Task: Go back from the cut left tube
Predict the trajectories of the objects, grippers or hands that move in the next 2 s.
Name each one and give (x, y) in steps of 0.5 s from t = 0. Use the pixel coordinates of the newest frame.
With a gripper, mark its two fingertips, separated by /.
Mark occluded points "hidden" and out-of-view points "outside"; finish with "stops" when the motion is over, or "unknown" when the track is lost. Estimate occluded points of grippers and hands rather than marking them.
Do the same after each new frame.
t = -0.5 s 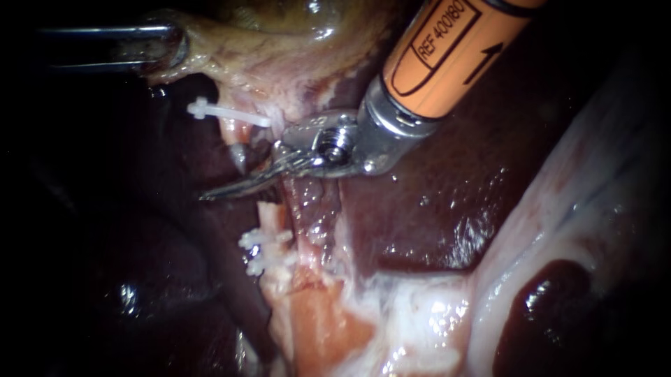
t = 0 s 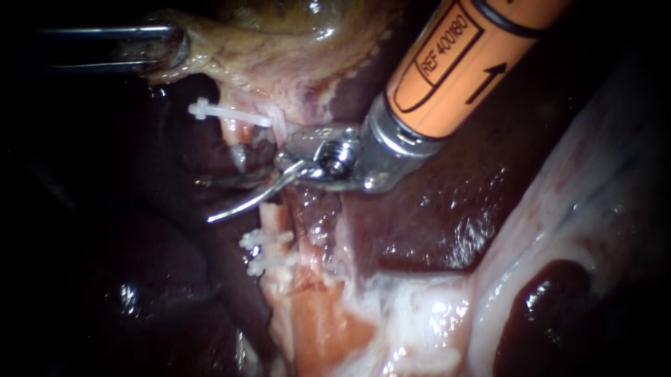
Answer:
yellow-green gallbladder: (281, 46) (284, 48) (284, 49) (299, 58) (311, 65)
left gripper (forceps): (179, 34)/(176, 63) (182, 36)/(179, 66) (183, 37)/(179, 67) (213, 54)/(209, 83) (237, 68)/(233, 95)
right gripper (scissors): (196, 182)/(208, 221) (261, 201)/(275, 256) (411, 194)/(426, 259) (414, 189)/(426, 254) (416, 185)/(427, 250)

